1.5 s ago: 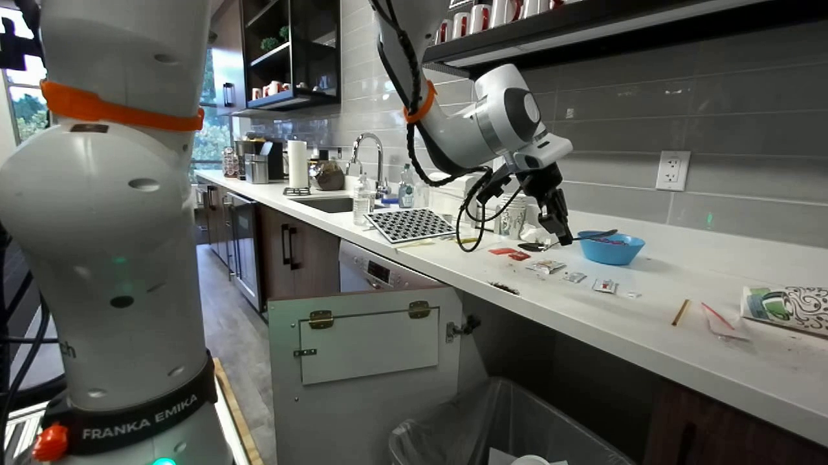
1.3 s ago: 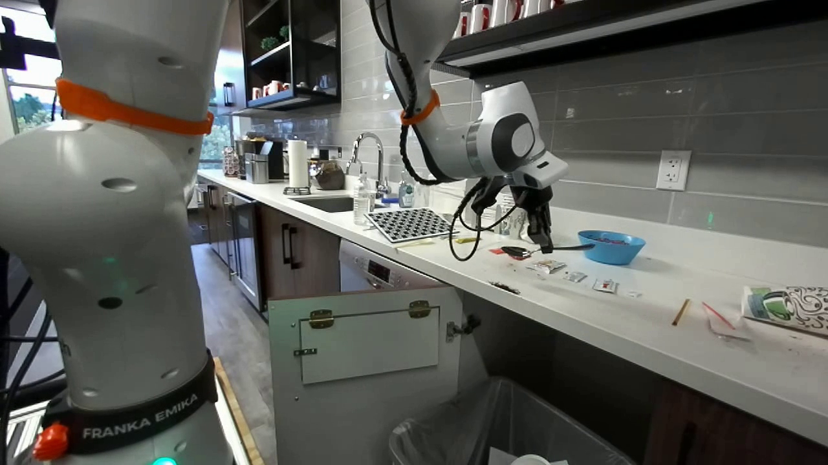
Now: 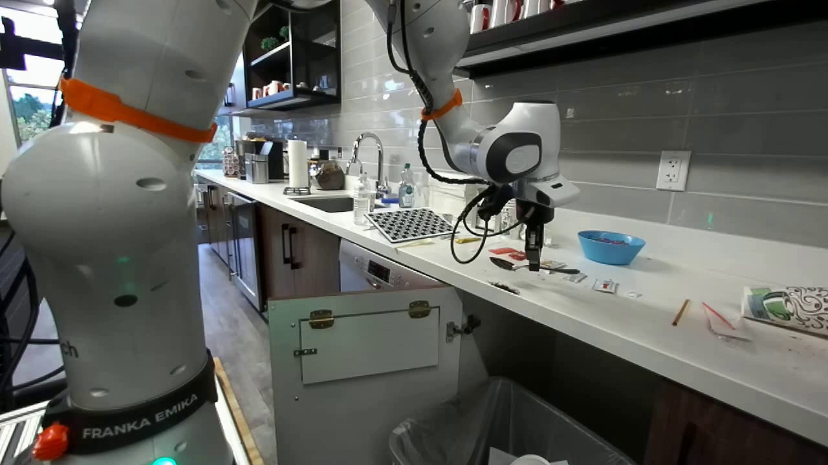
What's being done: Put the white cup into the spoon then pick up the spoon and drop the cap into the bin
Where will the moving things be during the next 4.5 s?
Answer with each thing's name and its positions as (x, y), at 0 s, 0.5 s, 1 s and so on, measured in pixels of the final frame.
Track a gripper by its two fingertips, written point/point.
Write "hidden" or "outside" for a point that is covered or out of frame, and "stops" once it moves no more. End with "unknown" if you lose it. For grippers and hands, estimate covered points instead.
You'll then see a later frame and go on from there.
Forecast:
metal spoon: (533, 266) (530, 272) (526, 275) stops
gripper: (534, 270)/(534, 268) (530, 276)/(531, 273) (526, 279)/(527, 277) (524, 282)/(524, 281) (524, 285)/(525, 279) (526, 284)/(530, 270) (532, 265)/(534, 251) (528, 242)/(529, 231) (525, 235)/(522, 227) (524, 233)/(520, 226)

